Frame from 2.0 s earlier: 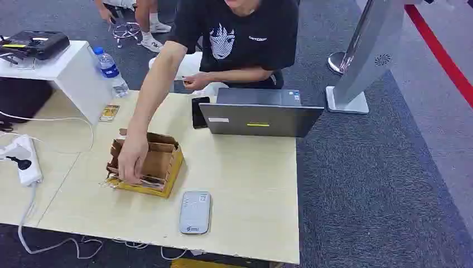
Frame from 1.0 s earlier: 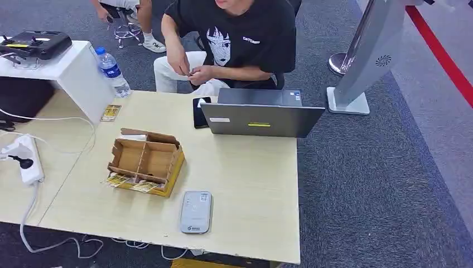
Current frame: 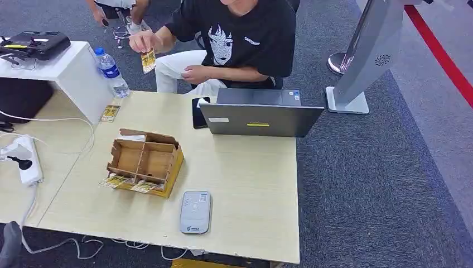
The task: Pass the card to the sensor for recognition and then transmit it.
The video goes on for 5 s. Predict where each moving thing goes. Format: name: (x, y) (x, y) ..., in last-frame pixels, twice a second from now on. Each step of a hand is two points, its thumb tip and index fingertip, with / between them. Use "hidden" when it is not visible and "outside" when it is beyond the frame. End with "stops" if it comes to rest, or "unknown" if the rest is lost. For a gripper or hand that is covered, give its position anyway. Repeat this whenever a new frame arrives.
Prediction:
yellow printed card: (149, 61) (136, 88) (124, 120) (155, 140) (164, 128) (170, 133) (193, 191) (192, 212) (188, 204) (183, 172) (174, 136)
grey robot hand: (13, 224)/(0, 237) (49, 193)/(0, 203) (117, 158)/(57, 115) (153, 156)/(131, 92) (164, 138)/(164, 115) (167, 141)/(170, 128) (187, 198)/(194, 186) (190, 217)/(195, 207) (185, 208)/(192, 197) (180, 178)/(186, 167) (170, 153)/(175, 137)
human hand on the left: (149, 49)/(144, 52) (138, 74)/(133, 78) (128, 101)/(124, 106) (169, 127)/(162, 131) (172, 102)/(166, 106) (167, 64)/(162, 69) (185, 64)/(181, 68) (192, 66)/(188, 71) (190, 69)/(186, 73) (181, 75)/(176, 81) (168, 80)/(161, 90)
human hand on the right: (186, 69)/(182, 76) (185, 70)/(181, 76) (184, 69)/(181, 76) (184, 69)/(182, 76) (183, 68)/(182, 75) (182, 71)/(183, 77) (185, 72)/(186, 78) (188, 74)/(190, 80) (189, 74)/(190, 81) (190, 76)/(191, 83) (190, 79)/(192, 85)

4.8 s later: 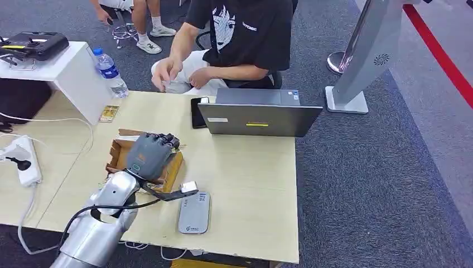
yellow printed card: (176, 147) (170, 118) (164, 89) (174, 75) (186, 65) (189, 69) (189, 71) (188, 72) hidden hidden hidden
grey robot hand: (173, 153)/(177, 142) (166, 153)/(171, 129) (159, 153)/(165, 117) (158, 179)/(171, 144) (157, 209)/(178, 179) (139, 207)/(157, 175) (138, 203)/(154, 170) (145, 204)/(159, 169) (145, 200)/(157, 165) (145, 198)/(155, 162) (145, 195)/(152, 170)
human hand on the left: (168, 80)/(162, 90) (168, 80)/(160, 89) (169, 80)/(159, 87) (177, 71)/(169, 76) (186, 60)/(181, 64) (197, 64)/(182, 76) (197, 66)/(183, 77) stops
human hand on the right: (190, 78)/(192, 85) (190, 79)/(192, 85) (191, 80)/(193, 86) (189, 74)/(192, 79) (188, 67)/(190, 72) (188, 68)/(188, 74) stops

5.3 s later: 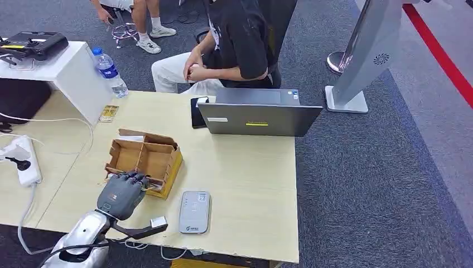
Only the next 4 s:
yellow card in clear sleeve: (144, 187) (147, 178) (153, 155) (160, 133) (158, 126) (155, 102) (155, 95) (156, 106) (157, 108)
grey robot hand: (144, 192)/(147, 182) (146, 183)/(151, 175) (151, 161)/(155, 152) (156, 138)/(160, 130) (154, 134)/(157, 125) (133, 157)/(114, 130) (87, 189)/(57, 168) (32, 215)/(10, 222) (33, 243)/(11, 255)
human hand on the left: (200, 67)/(186, 80) (199, 66)/(185, 80) (178, 94)/(176, 105) (157, 122)/(166, 131) (159, 120)/(163, 127) (157, 100)/(154, 105) (166, 84)/(159, 90) (181, 78)/(174, 86) (194, 79)/(187, 86)
human hand on the right: (190, 68)/(188, 77) (188, 71)/(188, 78) (185, 73)/(184, 80) (183, 75)/(180, 81) (188, 78)/(186, 84) (190, 79)/(190, 85) (191, 81)/(192, 87) (192, 83)/(193, 90) (195, 84)/(195, 91)

